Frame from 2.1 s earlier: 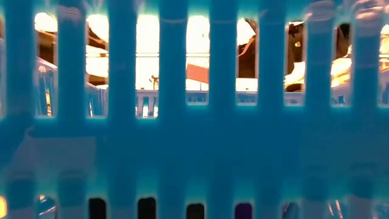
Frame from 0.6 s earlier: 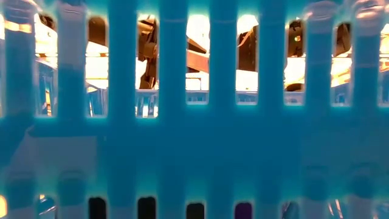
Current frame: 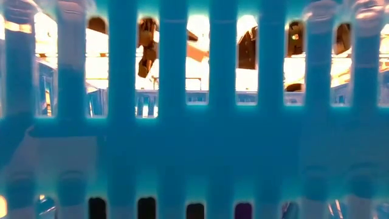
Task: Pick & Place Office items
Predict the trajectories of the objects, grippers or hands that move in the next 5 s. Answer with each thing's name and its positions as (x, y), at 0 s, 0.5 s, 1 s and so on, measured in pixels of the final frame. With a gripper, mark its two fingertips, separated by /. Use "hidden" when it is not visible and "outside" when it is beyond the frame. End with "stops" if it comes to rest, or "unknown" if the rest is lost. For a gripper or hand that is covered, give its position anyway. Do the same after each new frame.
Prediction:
pink rectangular box: (197, 54) (160, 72) (152, 81) hidden hidden hidden hidden hidden hidden hidden hidden
left gripper: (192, 51)/(198, 39) (162, 68)/(167, 61) (154, 79)/(159, 72) (183, 98)/(189, 91) (196, 116)/(203, 111) (192, 119)/(207, 113) (191, 119)/(208, 113) (191, 91)/(199, 67) (181, 75)/(184, 46) (158, 77)/(160, 61) (128, 76)/(129, 53)
right gripper: (218, 71)/(222, 46) (250, 55)/(241, 31) (268, 58)/(259, 34) (270, 62)/(263, 39) (270, 62)/(263, 39) (270, 62)/(263, 39) (270, 62)/(263, 39) (270, 62)/(263, 39) (270, 63)/(263, 40) (267, 64)/(263, 41) (240, 67)/(243, 47)

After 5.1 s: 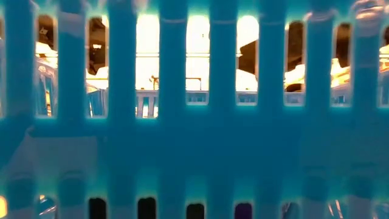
orange office item: hidden hidden hidden hidden hidden hidden (214, 83) (213, 75) (211, 70) (209, 67) (207, 64)
left gripper: (122, 76)/(123, 52) (117, 63)/(117, 39) (117, 64)/(117, 40) (117, 64)/(117, 40) (117, 63)/(117, 39) (117, 63)/(117, 38) (118, 65)/(118, 41) (123, 74)/(123, 49) (145, 72)/(147, 51) (171, 68)/(176, 52) (197, 64)/(204, 52)
right gripper: (235, 67)/(239, 49) (235, 102)/(240, 85) (243, 116)/(258, 108) (244, 118)/(258, 111) (247, 117)/(255, 112) (240, 110)/(245, 104) (219, 89)/(220, 81) (218, 80)/(219, 71) (216, 75)/(218, 67) (215, 72)/(216, 64) (213, 69)/(215, 61)

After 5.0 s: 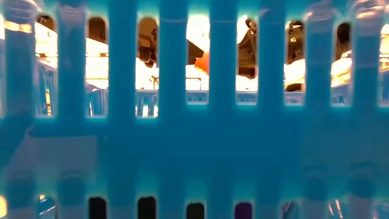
orange office item: (207, 64) (206, 61) (206, 61) (205, 60) (201, 55) (190, 51) (194, 58) hidden hidden hidden hidden
left gripper: (197, 64)/(204, 52) (196, 60)/(206, 49) (197, 60)/(206, 49) (198, 59)/(207, 48) (196, 54)/(203, 44) (187, 52)/(192, 45) (198, 73)/(204, 67) (208, 102)/(213, 96) (207, 117)/(215, 110) (207, 106)/(212, 89) (202, 68)/(193, 41)
right gripper: (213, 69)/(215, 61) (213, 67)/(215, 58) (213, 67)/(215, 58) (213, 67)/(215, 56) (216, 68)/(220, 48) (230, 58)/(236, 40) (251, 48)/(255, 34) stops

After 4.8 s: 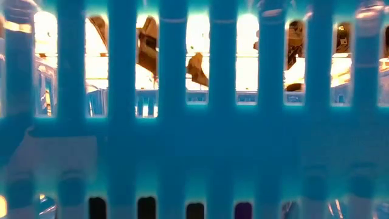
left gripper: (209, 87)/(202, 55) (190, 51)/(181, 30) (160, 62)/(162, 39) (135, 61)/(134, 33) (119, 70)/(117, 39) (151, 85)/(151, 57) (150, 107)/(167, 60) (90, 112)/(111, 92) (64, 116)/(82, 108) (61, 117)/(73, 112) (78, 110)/(87, 104)
right gripper: (254, 47)/(257, 33) (254, 47)/(257, 33) (254, 48)/(256, 34) (252, 51)/(253, 39) (250, 53)/(252, 42) stops

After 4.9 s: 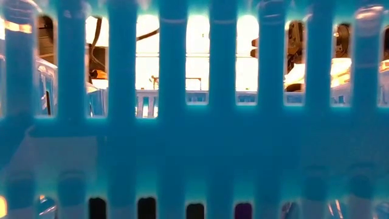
red office item: hidden (145, 73) (175, 55) (199, 48) (202, 77) hidden hidden hidden hidden hidden hidden
left gripper: (62, 117)/(72, 112) (141, 83)/(146, 73) (173, 58)/(180, 51) (198, 47)/(208, 40) (200, 81)/(209, 73) (203, 102)/(211, 96) (202, 106)/(211, 100) (200, 106)/(211, 99) (198, 106)/(211, 98) (181, 109)/(196, 102) (163, 114)/(180, 108)

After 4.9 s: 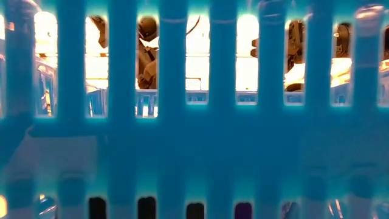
left gripper: (164, 113)/(181, 106) (157, 118)/(175, 113) (150, 123)/(169, 119) (147, 125)/(167, 122) (154, 119)/(173, 115) (159, 114)/(177, 109) (154, 120)/(171, 116) (151, 125)/(166, 122) (153, 125)/(164, 122) (154, 125)/(163, 122) (165, 108)/(172, 103)

